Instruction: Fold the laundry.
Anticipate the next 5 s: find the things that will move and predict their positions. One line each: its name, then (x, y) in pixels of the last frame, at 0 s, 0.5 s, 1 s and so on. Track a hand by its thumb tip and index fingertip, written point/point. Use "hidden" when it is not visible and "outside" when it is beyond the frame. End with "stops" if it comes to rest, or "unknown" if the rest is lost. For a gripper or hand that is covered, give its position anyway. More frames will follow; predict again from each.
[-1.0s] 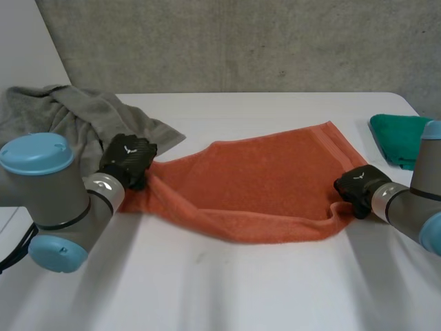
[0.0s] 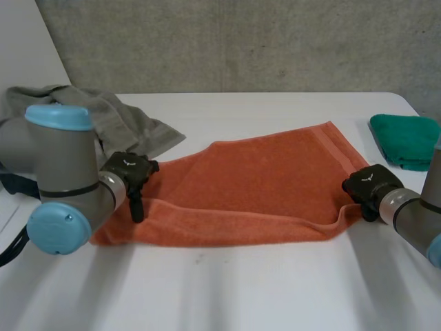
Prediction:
orange towel: (245, 192) (248, 187) (269, 55) (259, 152) (256, 189) (264, 194) (260, 179) (256, 165) (254, 156) (255, 159) (256, 161)
left robot hand: (145, 184)/(154, 172) (144, 192)/(150, 181) (118, 14)/(125, 4) (146, 150)/(153, 140) (113, 170)/(125, 159) (145, 145)/(153, 136) (144, 157)/(152, 148) (143, 168)/(150, 159) (139, 178)/(147, 170) (136, 181)/(143, 172) (138, 182)/(146, 174)
right robot hand: (357, 205)/(347, 193) (354, 201)/(345, 190) (438, 15)/(432, 5) (370, 153)/(362, 142) (415, 181)/(402, 168) (384, 160)/(374, 147) (377, 165)/(368, 153) (370, 170)/(362, 159) (365, 176)/(358, 165) (366, 182)/(357, 172) (369, 188)/(360, 177)

